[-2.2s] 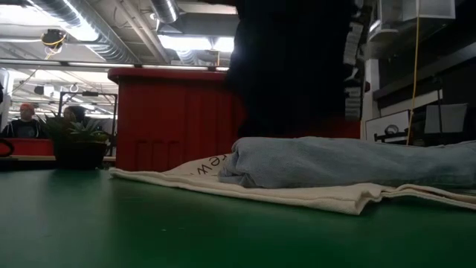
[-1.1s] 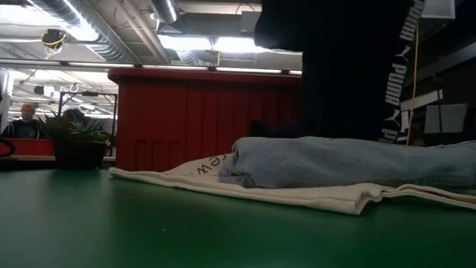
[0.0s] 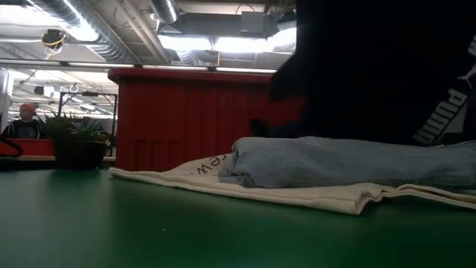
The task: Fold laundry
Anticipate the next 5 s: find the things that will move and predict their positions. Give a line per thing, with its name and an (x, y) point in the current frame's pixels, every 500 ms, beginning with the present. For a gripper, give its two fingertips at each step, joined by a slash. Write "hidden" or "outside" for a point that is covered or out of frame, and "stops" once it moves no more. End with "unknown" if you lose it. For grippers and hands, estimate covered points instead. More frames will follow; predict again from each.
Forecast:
navy Puma garment: (381, 78) (380, 80) (381, 82) (355, 82) (342, 77) (344, 74) (355, 91) (381, 131) (389, 170) (384, 182) (384, 182)
left gripper: outside outside outside outside outside outside outside outside outside (296, 19)/(312, 10) (291, 51)/(306, 36)

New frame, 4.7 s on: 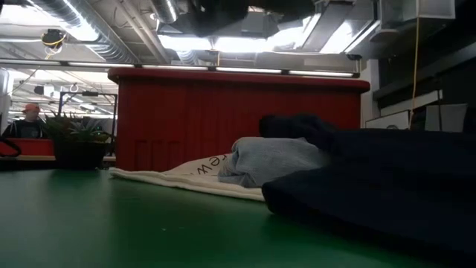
navy Puma garment: (384, 182) (384, 182) (384, 182) (384, 182) (384, 182) (380, 180) (376, 177) (370, 176) stops
left gripper: (296, 19)/(312, 10) (287, 68)/(301, 52) (278, 97)/(291, 91) (277, 117)/(293, 113) (277, 137)/(296, 136) (264, 126)/(278, 124) (251, 115)/(261, 113) (234, 111)/(241, 110) (226, 114)/(233, 113) (187, 109)/(192, 108) (167, 102)/(173, 100)
right gripper: outside outside outside outside (463, 130)/(474, 132) (436, 133)/(447, 136) (409, 137)/(420, 139) (402, 142)/(412, 142) (404, 142)/(414, 143) stops

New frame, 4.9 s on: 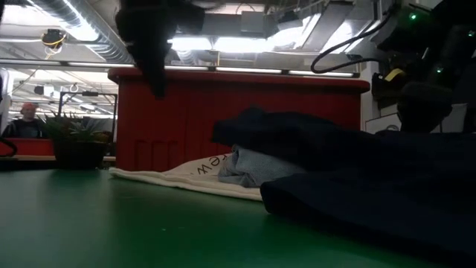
left gripper: (158, 98)/(162, 96) (207, 120)/(214, 114) (215, 124)/(222, 117) (222, 129)/(230, 120) (222, 127)/(230, 121) (223, 125)/(230, 121) (227, 130)/(236, 121) (229, 134)/(239, 124) (231, 118)/(238, 110) (217, 117)/(223, 112) (208, 125)/(214, 120)
right gripper: (407, 143)/(417, 144) (407, 143)/(417, 144) (407, 143)/(417, 144) (407, 143)/(417, 144) (406, 143)/(417, 144) (415, 145)/(427, 146) (416, 146)/(428, 147) (416, 146)/(428, 147) (416, 146)/(428, 147) (410, 143)/(426, 144) (396, 133)/(408, 134)

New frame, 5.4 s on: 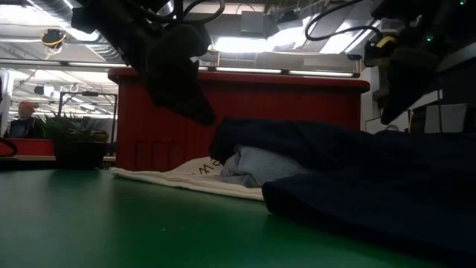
left gripper: (208, 126)/(215, 119) (210, 126)/(216, 119) (210, 125)/(218, 118) (210, 125)/(218, 118) (210, 125)/(217, 118) (212, 119)/(218, 109) (213, 109)/(221, 95) (222, 113)/(230, 98) (234, 129)/(244, 116) (238, 139)/(247, 128) (233, 141)/(241, 131)
right gripper: (382, 122)/(388, 124) (380, 122)/(385, 124) (378, 135)/(388, 136) (384, 141)/(396, 142) (392, 145)/(405, 145) (395, 147)/(409, 147) (395, 147)/(409, 147) (395, 147)/(409, 147) (396, 147)/(410, 147) (400, 147)/(412, 147) (404, 145)/(414, 145)

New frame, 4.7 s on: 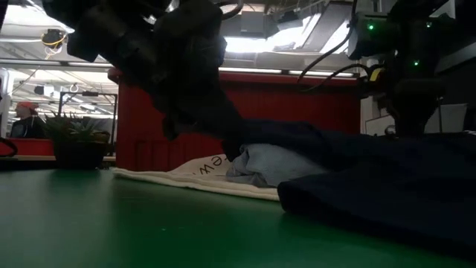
navy Puma garment: (377, 178) (375, 178) (372, 179) (370, 179) (387, 177) (385, 179) (385, 179) (385, 179) (385, 179) (384, 179) (380, 180)
folded light blue jeans: (353, 165) (353, 165) (353, 165) (353, 165) (363, 167) (363, 167) (363, 167) (363, 167) (363, 167) (362, 167) (358, 167)
cream canvas tote bag: (290, 184) (290, 184) (290, 184) (290, 184) (300, 183) stops
left gripper: (237, 141)/(245, 132) (230, 140)/(238, 131) (223, 139)/(230, 130) (219, 138)/(225, 130) (213, 139)/(220, 132) (222, 143)/(228, 125) (258, 115)/(265, 97) (257, 134)/(263, 121) (259, 132)/(266, 120) (266, 122)/(273, 111) (257, 143)/(265, 133)
right gripper: (402, 147)/(413, 147) (405, 144)/(415, 144) (408, 141)/(417, 141) (443, 142)/(454, 142) (463, 151)/(474, 151) (463, 144)/(474, 144) (422, 119)/(430, 119) (386, 127)/(392, 128) (379, 135)/(387, 136) (378, 135)/(386, 136) (376, 137)/(384, 138)

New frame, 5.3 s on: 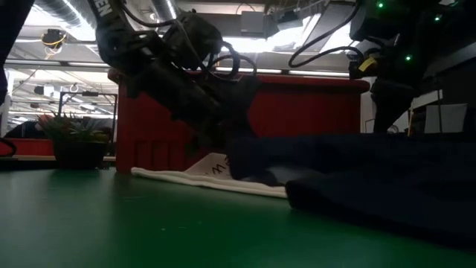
left gripper: (251, 156)/(260, 146) (245, 156)/(253, 147) (233, 159)/(242, 150) (246, 130)/(254, 123) (254, 120)/(260, 107) (256, 114)/(262, 99) (255, 113)/(262, 97) (255, 112)/(262, 95) (247, 106)/(253, 92) (207, 87)/(216, 83) outside
right gripper: (374, 138)/(382, 139) (376, 138)/(384, 139) (397, 141)/(406, 141) (398, 125)/(404, 126) (431, 117)/(450, 128) outside outside outside outside outside outside

